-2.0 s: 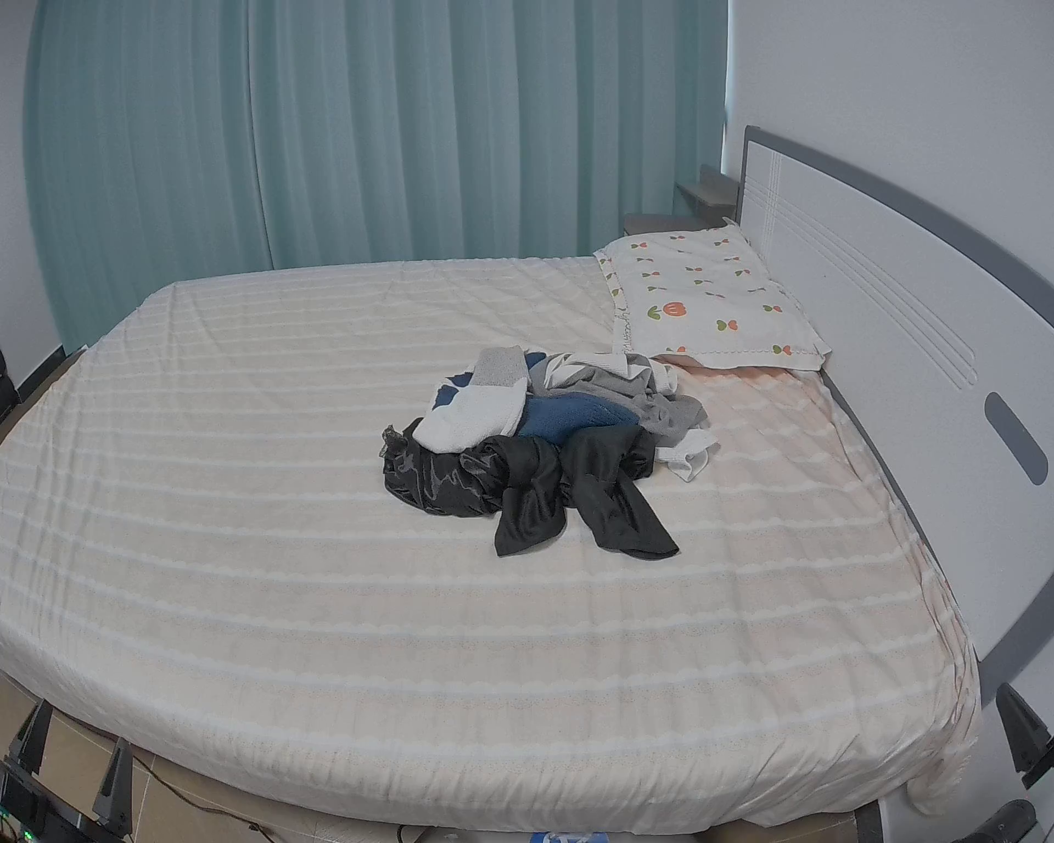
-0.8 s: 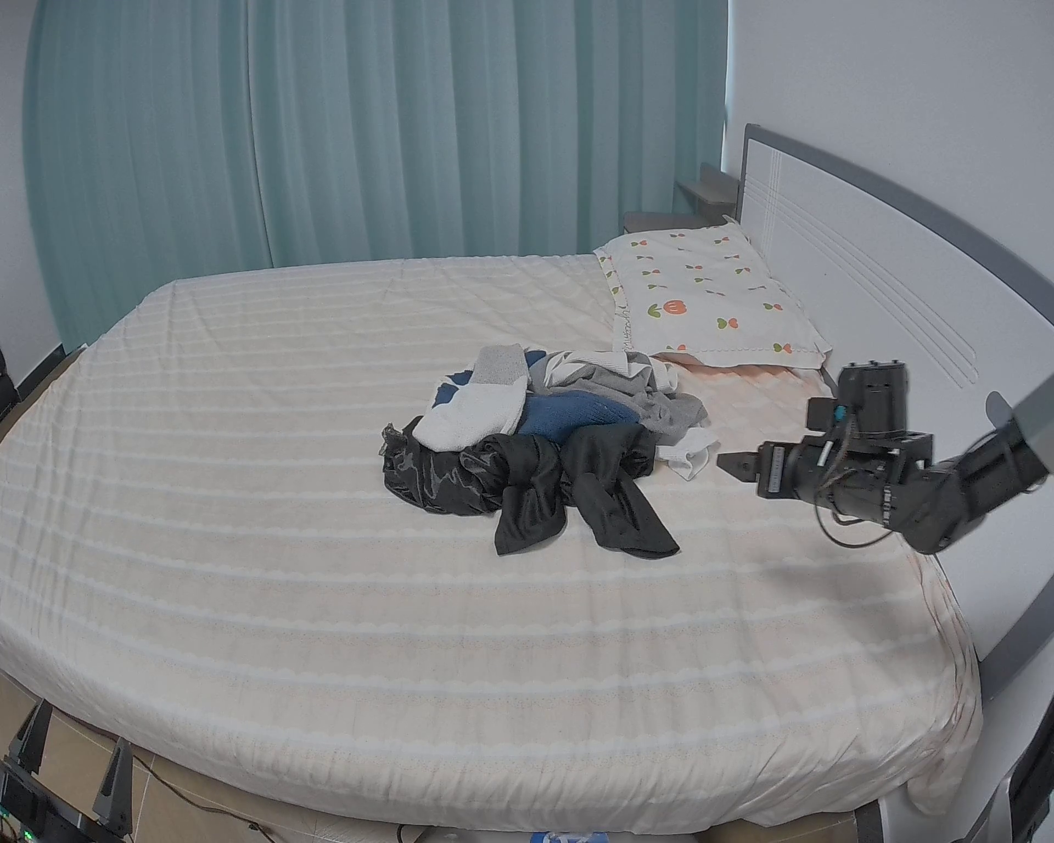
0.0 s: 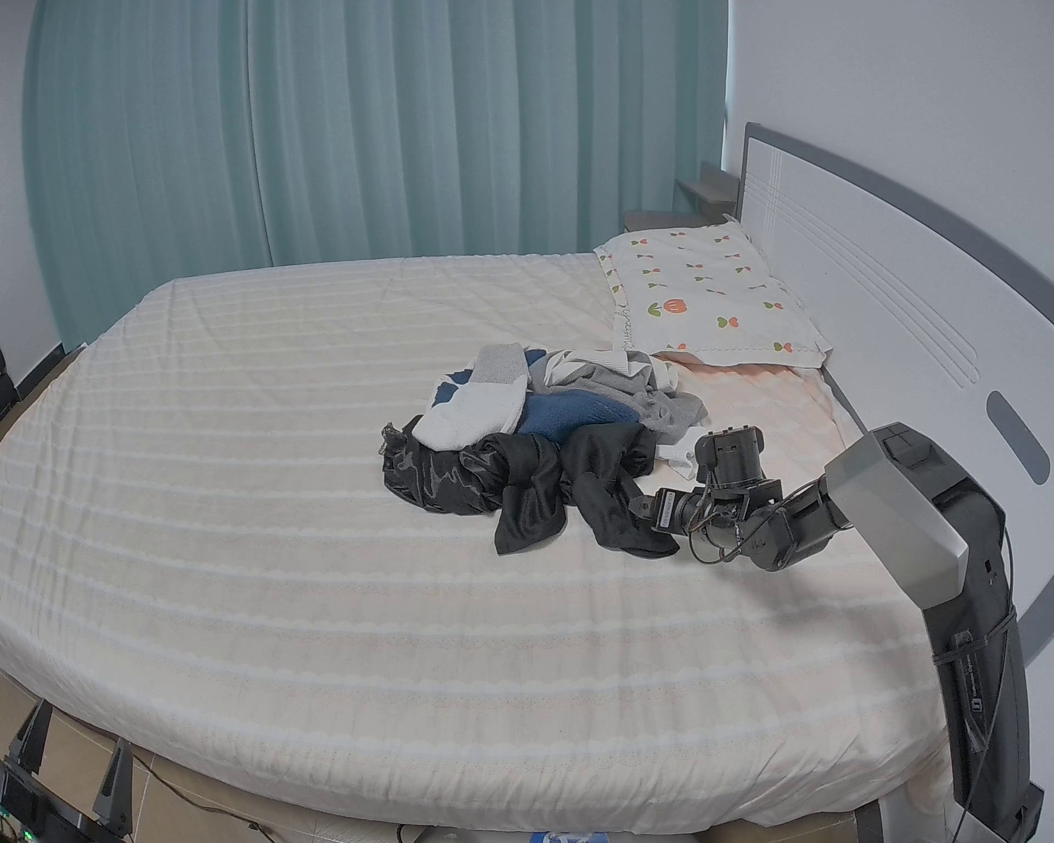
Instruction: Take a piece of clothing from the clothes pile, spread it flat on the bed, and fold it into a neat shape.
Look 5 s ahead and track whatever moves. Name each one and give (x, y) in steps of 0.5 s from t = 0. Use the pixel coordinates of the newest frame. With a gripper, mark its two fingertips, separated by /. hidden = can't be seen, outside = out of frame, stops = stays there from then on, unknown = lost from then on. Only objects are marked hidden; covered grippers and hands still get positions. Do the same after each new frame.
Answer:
black T-shirt: (580, 486) (580, 486) (577, 486) (583, 491) (601, 502) (619, 509) (628, 531) (635, 545) (636, 544) (636, 539) (627, 545)
robot's left gripper: (48, 702)/(123, 741) (48, 702)/(123, 740) (49, 702)/(123, 741) outside/(51, 682) (92, 568)/(163, 613) (323, 553)/(407, 543) (485, 560)/(575, 541) (501, 541)/(586, 534) (518, 538)/(596, 533) (521, 553)/(554, 548) (516, 542)/(520, 540)
robot's right gripper: (636, 498)/(696, 510) (603, 515)/(653, 523) (624, 523)/(628, 524) (635, 502)/(639, 503) (668, 441)/(672, 443) (691, 419)/(694, 420) (688, 440)/(690, 441) (693, 445)/(694, 445) (691, 432)/(693, 432) (688, 405)/(690, 405) (687, 413)/(689, 414)

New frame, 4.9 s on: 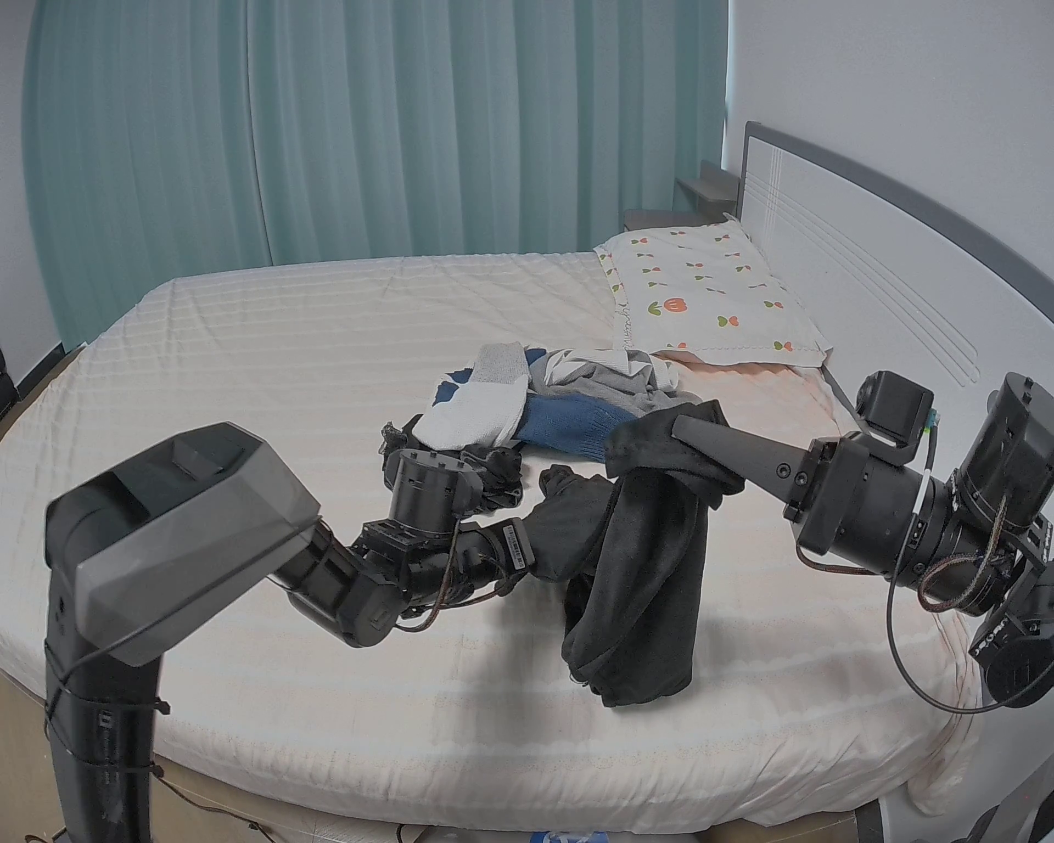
black T-shirt: (632, 547) (608, 537) (588, 554) (567, 571) (561, 569) (558, 558) (558, 546) (561, 535) (563, 529) (561, 529) (557, 518)
robot's left gripper: (521, 544)/(525, 543) (498, 501)/(503, 499) (420, 462)/(425, 458) (409, 533)/(413, 528) (404, 534)/(407, 529) (374, 509)/(378, 504) (348, 468)/(351, 463) (334, 458)/(336, 452) (333, 458)/(336, 452) (323, 452)/(326, 447) (323, 457)/(325, 452)
robot's right gripper: (686, 413)/(688, 414) (667, 388)/(669, 390) (688, 351)/(690, 353) (674, 441)/(678, 442) (680, 450)/(684, 451) (685, 426)/(689, 428) (671, 380)/(675, 382) (665, 360)/(668, 363) (664, 363)/(667, 365) (669, 356)/(672, 359) (682, 367)/(686, 369)

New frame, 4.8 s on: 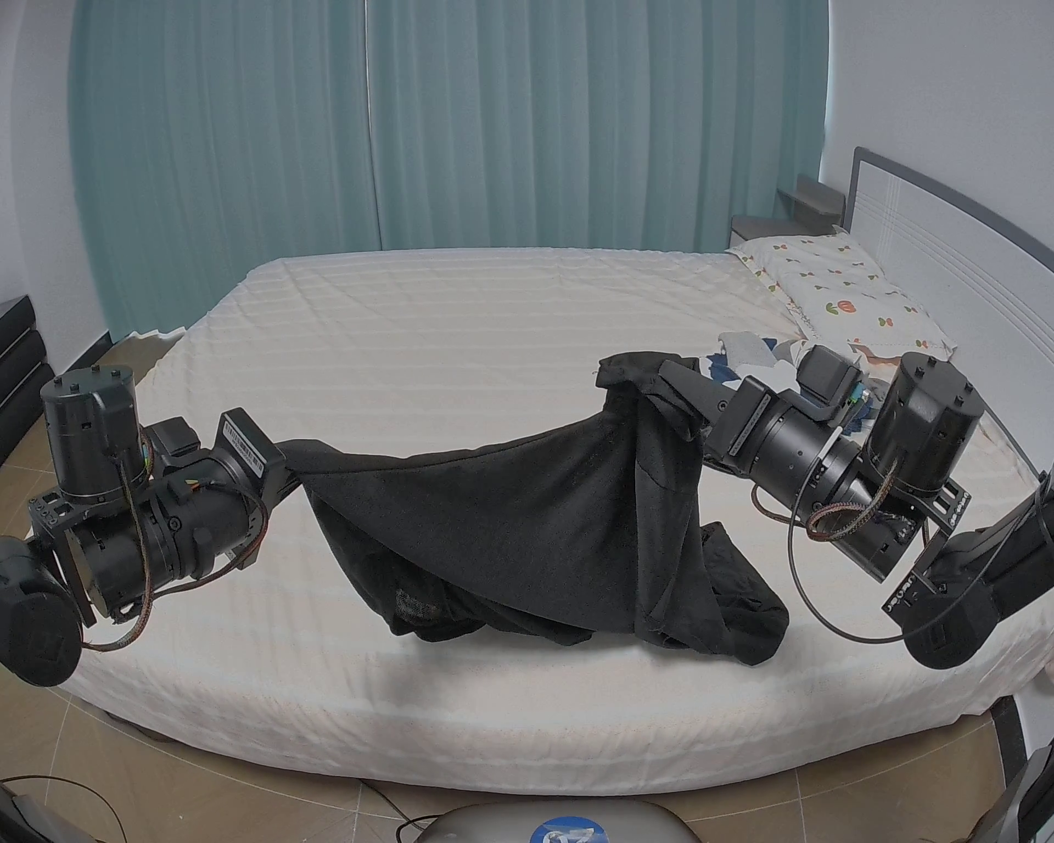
black T-shirt: (560, 529) (553, 502) (546, 475) (539, 454) (534, 481) (530, 514) (522, 553) (518, 582) (517, 596) (517, 599) (529, 593)
robot's left gripper: (323, 455)/(325, 450) (326, 471)/(329, 466) (295, 450)/(298, 444) (267, 354)/(269, 348) (310, 346)/(312, 340) (341, 391)/(343, 386) (356, 403)/(364, 389) (336, 443)/(366, 384) (323, 456)/(356, 400) (321, 462)/(354, 407) (323, 468)/(356, 414)
robot's right gripper: (674, 359)/(678, 361) (699, 394)/(703, 396) (791, 312)/(793, 315) (824, 125)/(826, 130) (712, 169)/(715, 173) (676, 229)/(679, 232) (667, 297)/(678, 304) (660, 370)/(711, 396) (652, 454)/(703, 476) (636, 492)/(661, 501) (694, 418)/(696, 419)

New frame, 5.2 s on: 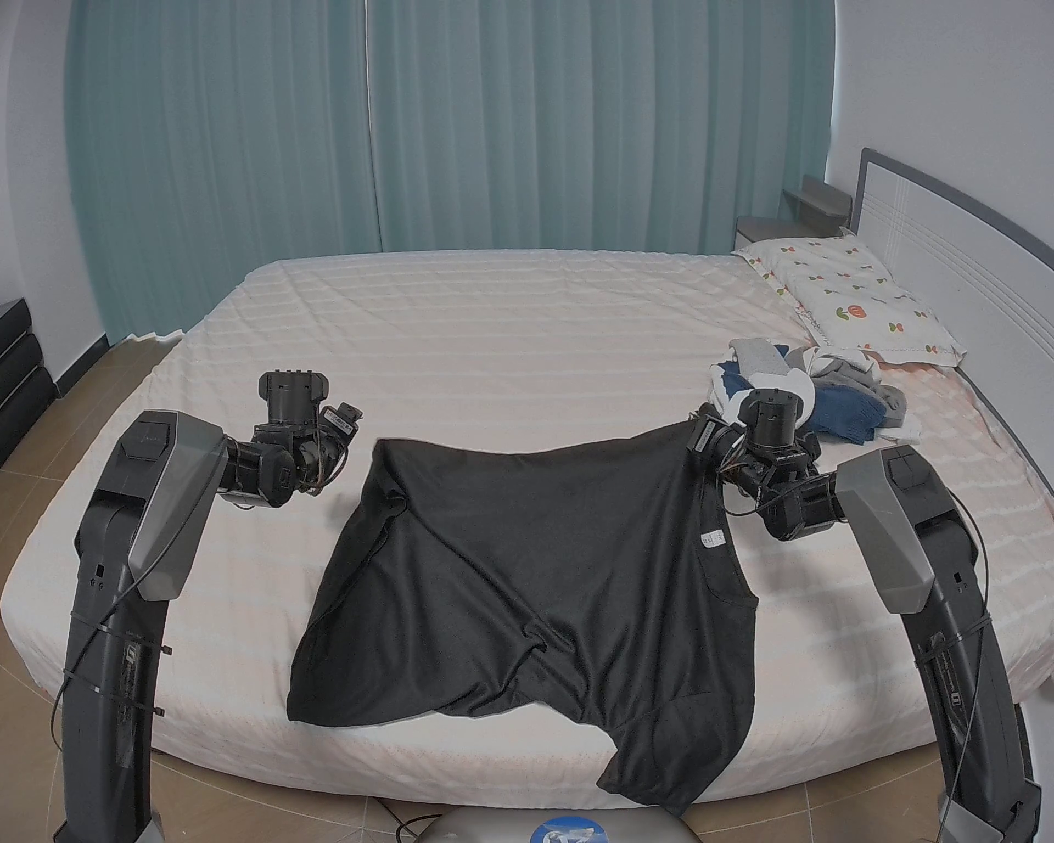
robot's left gripper: (325, 470)/(357, 416) (326, 486)/(360, 434) (321, 528)/(357, 473) (305, 609)/(343, 550) (299, 648)/(341, 593) (301, 679)/(352, 635) (294, 692)/(350, 655) (309, 681)/(338, 663) (308, 660)/(312, 657) (303, 659)/(307, 656) (296, 691)/(300, 688)
robot's right gripper: (702, 420)/(705, 422) (685, 435)/(734, 456) (704, 486)/(754, 505) (724, 551)/(773, 572) (740, 593)/(787, 616) (734, 612)/(782, 633) (731, 615)/(780, 636) (723, 623)/(773, 642) (711, 628)/(753, 643) (765, 633)/(768, 634) (805, 625)/(807, 626)

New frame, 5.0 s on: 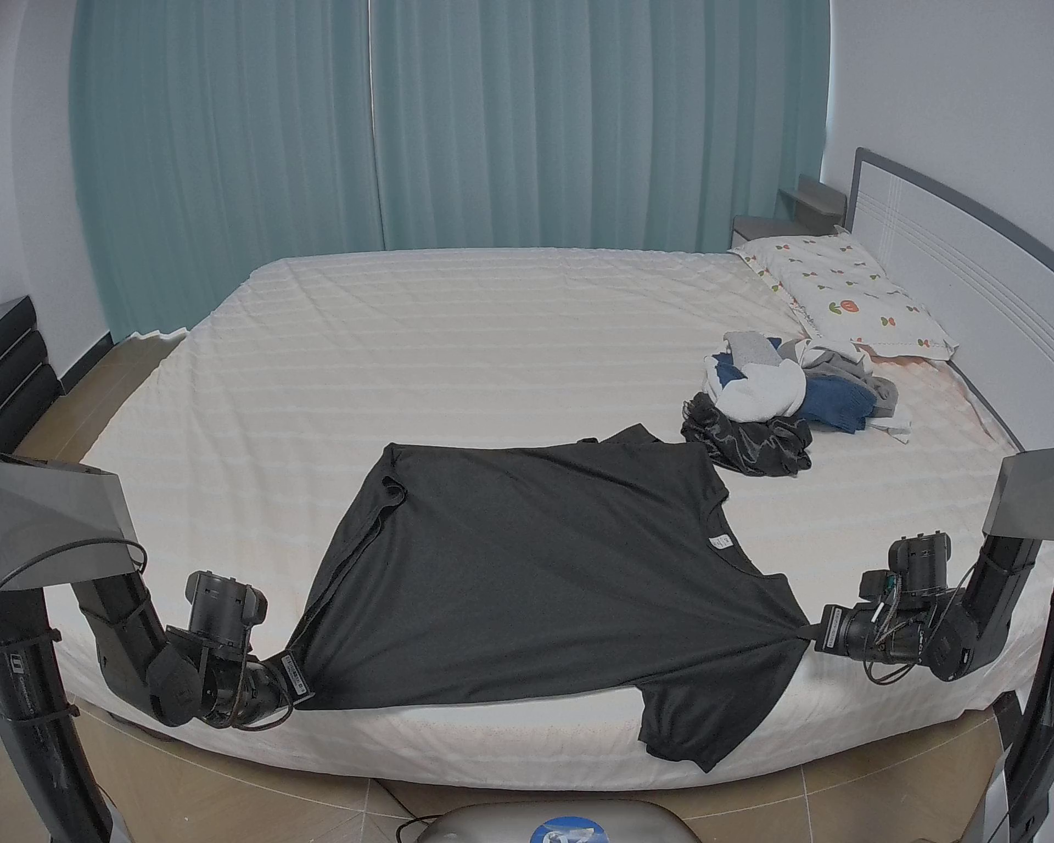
black T-shirt: (550, 585) (547, 583) (547, 586) (544, 604) (542, 618) (542, 627) (542, 632) (542, 632) (539, 632) (534, 631) (530, 631)
robot's left gripper: (296, 691)/(300, 688) (293, 685)/(297, 682) (266, 696)/(327, 665) (276, 664)/(326, 616) (281, 617)/(325, 564) (310, 535)/(357, 482) (341, 520)/(397, 482) (354, 522)/(407, 495) (346, 506)/(349, 504) (305, 490)/(308, 488) (277, 484)/(318, 442)
robot's right gripper: (805, 625)/(807, 626) (793, 607)/(796, 608) (769, 589)/(812, 616) (773, 531)/(800, 583) (769, 541)/(797, 594) (760, 548)/(789, 599) (758, 557)/(789, 606) (757, 561)/(789, 609) stops

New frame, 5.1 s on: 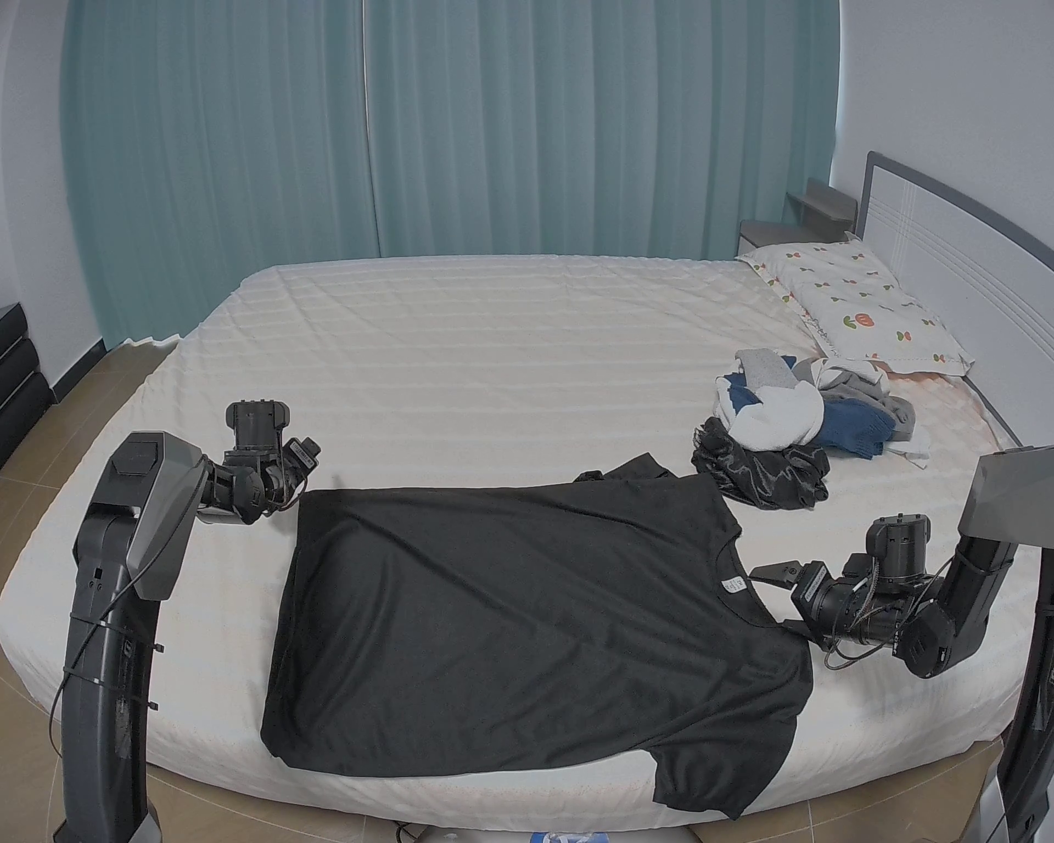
robot's left gripper: (280, 492)/(320, 450) (293, 514)/(332, 472) (303, 470)/(305, 467) (295, 488)/(314, 463) (296, 514)/(328, 467) (302, 467)/(303, 464) (298, 478)/(302, 468) (299, 498)/(323, 446) (301, 505)/(328, 457) stops

